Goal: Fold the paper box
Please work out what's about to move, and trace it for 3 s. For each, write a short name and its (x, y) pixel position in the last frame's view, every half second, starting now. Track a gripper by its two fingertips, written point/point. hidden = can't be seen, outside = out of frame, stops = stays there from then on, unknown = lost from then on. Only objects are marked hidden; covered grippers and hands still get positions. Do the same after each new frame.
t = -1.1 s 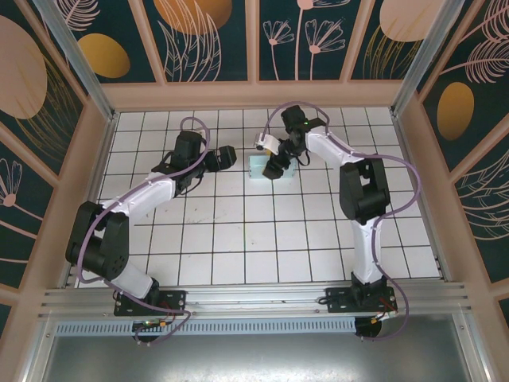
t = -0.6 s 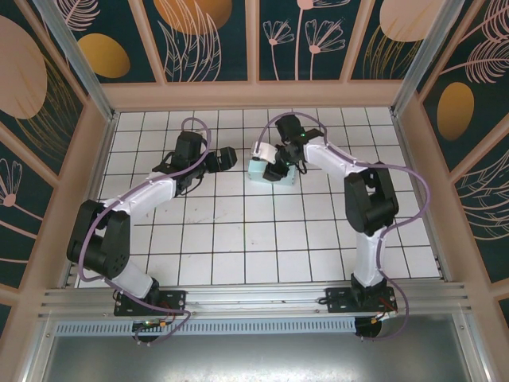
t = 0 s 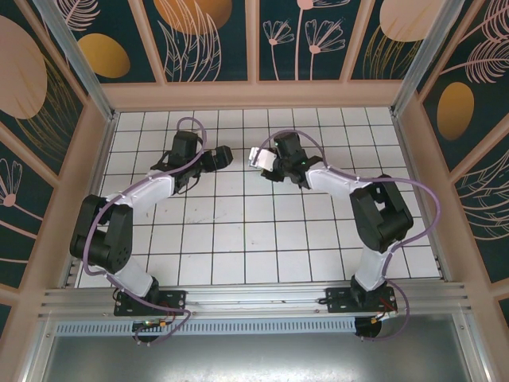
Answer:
light blue paper box: (270, 166) (266, 174) stops
robot's left gripper: (205, 161)/(228, 154) (203, 161)/(226, 154) (169, 158)/(194, 152) (143, 164)/(172, 160) (134, 161)/(163, 157) (131, 169)/(159, 164) (134, 177)/(162, 172)
robot's right gripper: (264, 169)/(267, 158) (255, 182)/(263, 159) (290, 160)/(311, 147) (336, 152)/(359, 152) (346, 153)/(371, 155) (343, 155)/(368, 156) (342, 168)/(367, 168)

